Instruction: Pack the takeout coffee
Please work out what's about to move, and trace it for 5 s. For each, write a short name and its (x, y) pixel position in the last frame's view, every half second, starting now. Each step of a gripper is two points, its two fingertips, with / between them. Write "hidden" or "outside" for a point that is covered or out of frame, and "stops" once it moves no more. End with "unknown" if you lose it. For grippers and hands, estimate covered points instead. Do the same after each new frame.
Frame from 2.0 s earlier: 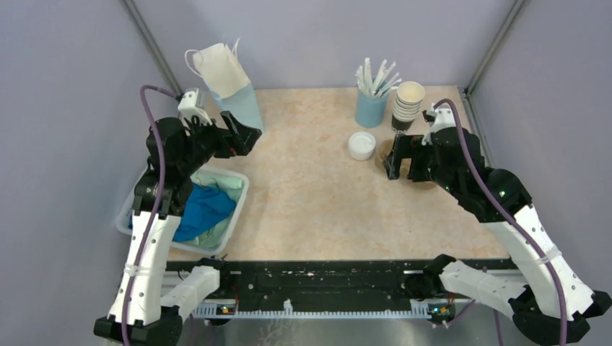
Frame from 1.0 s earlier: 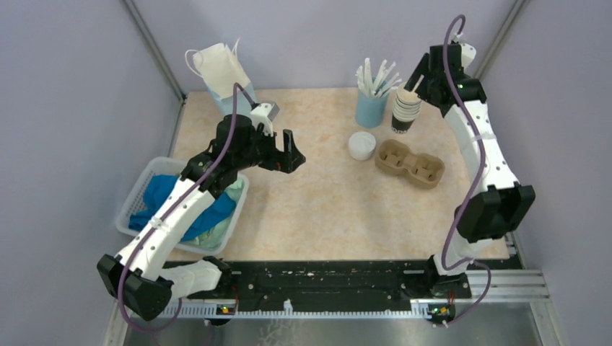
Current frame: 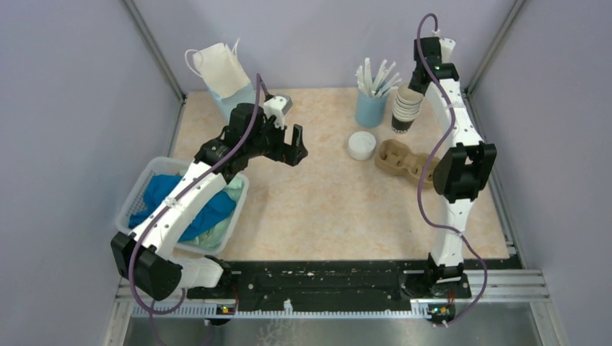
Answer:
black paper cup: (408, 100) (408, 100) (407, 98) (410, 98) (413, 98) (413, 98) (417, 95) (412, 96) (371, 143) (330, 205) (324, 212)
stack of paper cups: (406, 109) (406, 109) (405, 107) (409, 108) (411, 108) (412, 109) (416, 113) stops
robot's left gripper: (283, 143)/(306, 152) (282, 143)/(306, 152) (282, 142)/(306, 152) (284, 139)/(307, 149) (284, 138)/(308, 149) (284, 138)/(308, 149) (285, 137)/(309, 147) (287, 135)/(311, 144) (280, 148)/(304, 151) (268, 169)/(292, 167) (267, 172)/(291, 169)
robot's right gripper: (420, 88)/(429, 91) (422, 90)/(428, 92) (423, 93)/(424, 93) (424, 91)/(425, 91) (427, 92)/(430, 93) (428, 92)/(429, 92) (433, 88)/(433, 88) (440, 78)/(440, 78) (365, 145)/(366, 145) (338, 189)/(339, 188) (333, 198)/(333, 197)

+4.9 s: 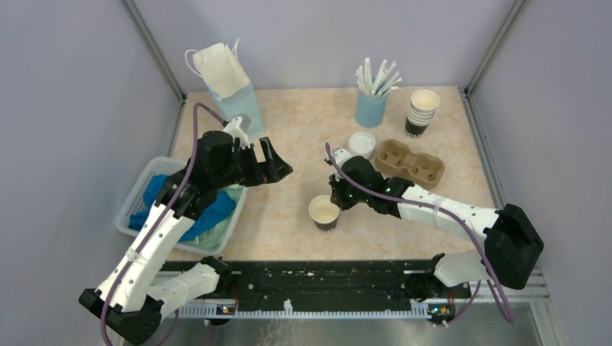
robot's left gripper: (267, 172)/(291, 168) (268, 173)/(292, 170) (273, 178)/(297, 176) (282, 181)/(306, 181) (287, 170)/(311, 171) stops
robot's right gripper: (332, 199)/(332, 198) (334, 194)/(339, 191) (356, 161)/(367, 159) (364, 136)/(372, 136) (374, 135)/(378, 135) (373, 136)/(376, 136) (372, 138)/(377, 138) (371, 142)/(374, 142) stops

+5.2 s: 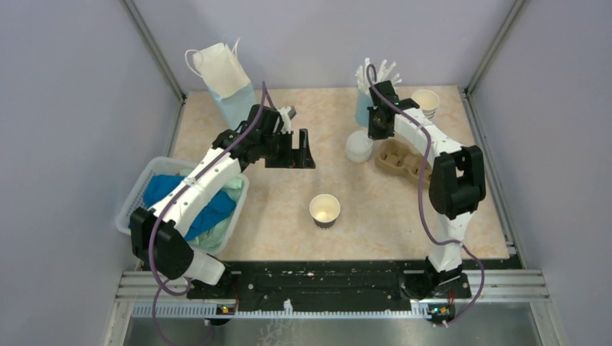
white plastic lid: (360, 143) (333, 149) (319, 160) (316, 162) (318, 159) (326, 130) (319, 112) (317, 113) stops
robot's left gripper: (290, 166)/(314, 166) (302, 158)/(323, 154) (292, 163)/(307, 161) (297, 165)/(302, 164) (303, 164)/(303, 164) (319, 128)/(319, 128) (314, 114)/(314, 114) (315, 115)/(315, 115) (313, 115)/(313, 115) (314, 117)/(314, 117) (316, 119)/(316, 119)
robot's right gripper: (374, 138)/(374, 138) (353, 133)/(353, 133) (333, 152)/(333, 152) (329, 154)/(330, 154) (327, 160)/(339, 156) (359, 129)/(368, 127) (333, 115)/(325, 122) (332, 113)/(320, 119) (327, 113)/(315, 120) (323, 113)/(315, 122) (319, 114)/(316, 124)

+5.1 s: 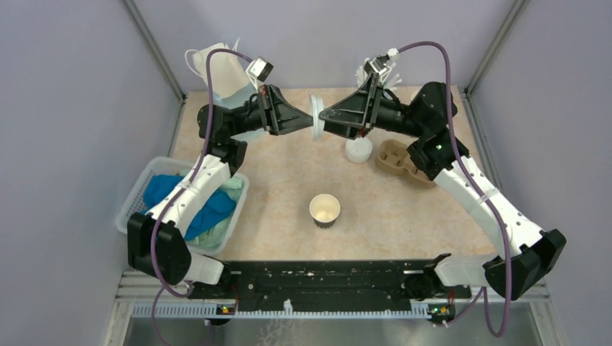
white plastic lid: (317, 118) (317, 118) (336, 147) (343, 187) (332, 207) (326, 208) stops
robot's left gripper: (316, 119)/(316, 119) (320, 121)/(317, 120) (293, 134)/(296, 128) (273, 163)/(289, 158) (258, 180)/(279, 174) (243, 184)/(267, 177) (242, 184)/(266, 178) (258, 188)/(279, 183) (297, 212)/(304, 209) (303, 212)/(309, 209) (305, 213)/(311, 210)
robot's right gripper: (318, 114)/(316, 124) (318, 114)/(316, 124) (337, 133)/(346, 141) (336, 200)/(358, 192) (324, 210)/(345, 196) (317, 211)/(338, 197) (315, 214)/(335, 200) (309, 202)/(336, 187) (342, 195)/(355, 197) (334, 193)/(342, 195) (334, 198)/(341, 200)

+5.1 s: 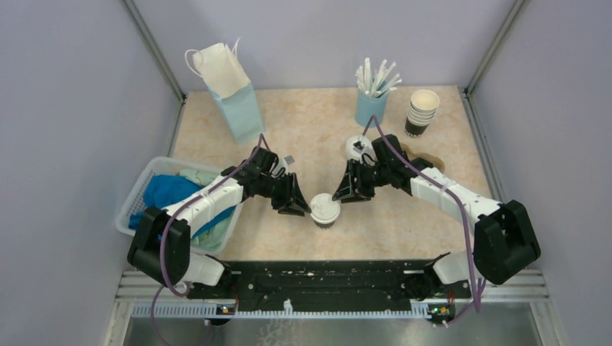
robot's left gripper: (305, 214)/(311, 211) (306, 215)/(311, 213) (308, 215)/(313, 212) (309, 214)/(314, 212) (309, 216)/(313, 214) (297, 215)/(309, 211) (301, 203)/(316, 198) (311, 205)/(322, 202) (325, 193)/(332, 191) (320, 191)/(333, 189) (305, 184)/(328, 184)
robot's right gripper: (334, 197)/(341, 200) (336, 202)/(343, 205) (341, 199)/(346, 202) (342, 203)/(345, 205) (341, 203)/(344, 205) (345, 196)/(353, 199) (341, 203)/(353, 206) (335, 201)/(342, 204) (339, 206)/(344, 210) (332, 208)/(338, 212) (330, 209)/(342, 216)

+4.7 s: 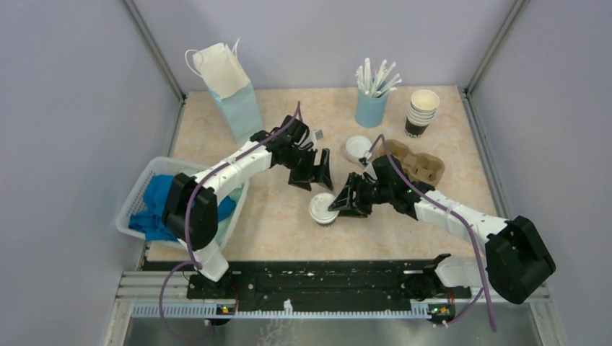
robot's left gripper: (312, 189)/(332, 188) (299, 198)/(317, 196) (303, 219)/(313, 215) (307, 218)/(314, 214) (306, 218)/(313, 215) (306, 214)/(314, 210) (306, 215)/(314, 211) (307, 216)/(314, 213) (302, 213)/(311, 210) (296, 206)/(311, 202) (271, 188)/(294, 184)
robot's right gripper: (329, 208)/(337, 213) (338, 199)/(350, 206) (342, 192)/(347, 195) (341, 194)/(345, 196) (341, 196)/(344, 199) (340, 195)/(344, 198) (339, 196)/(342, 198) (339, 199)/(342, 201) (340, 198)/(344, 200) (338, 191)/(354, 194) (314, 206)/(338, 195)

